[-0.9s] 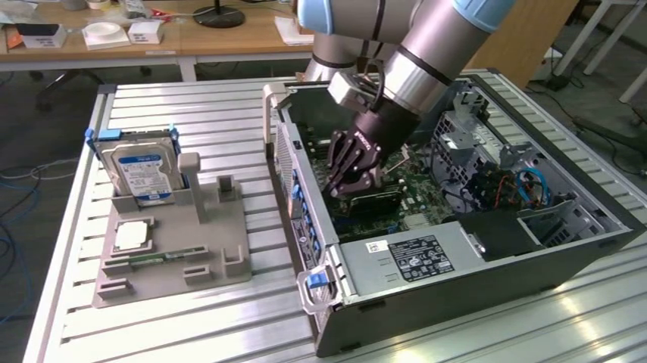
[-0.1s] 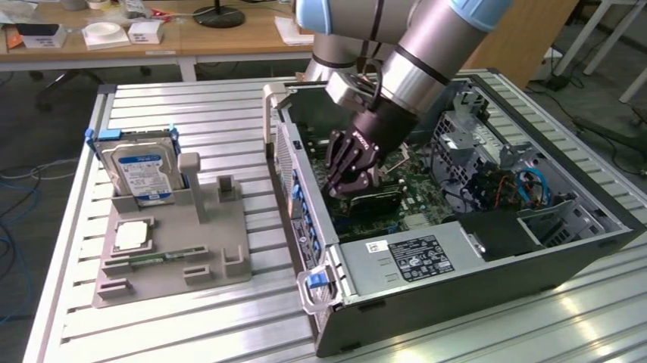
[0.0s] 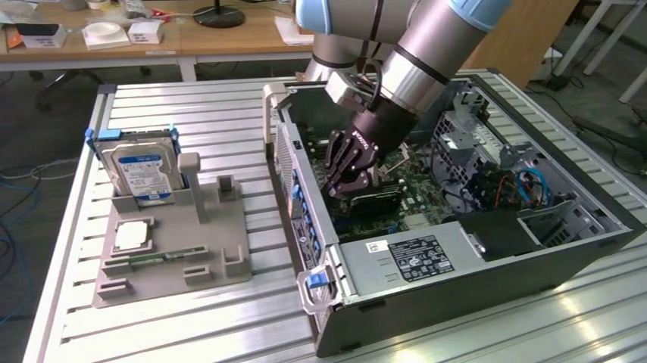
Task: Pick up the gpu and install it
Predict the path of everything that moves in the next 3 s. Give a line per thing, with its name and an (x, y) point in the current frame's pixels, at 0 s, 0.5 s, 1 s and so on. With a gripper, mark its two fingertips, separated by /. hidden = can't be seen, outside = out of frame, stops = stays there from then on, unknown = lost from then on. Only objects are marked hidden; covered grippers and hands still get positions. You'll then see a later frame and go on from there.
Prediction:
gripper: (323, 205)/(323, 205) (322, 205)/(322, 205) (323, 207)/(323, 207) (329, 206)/(329, 206) (334, 205)/(334, 205) stops

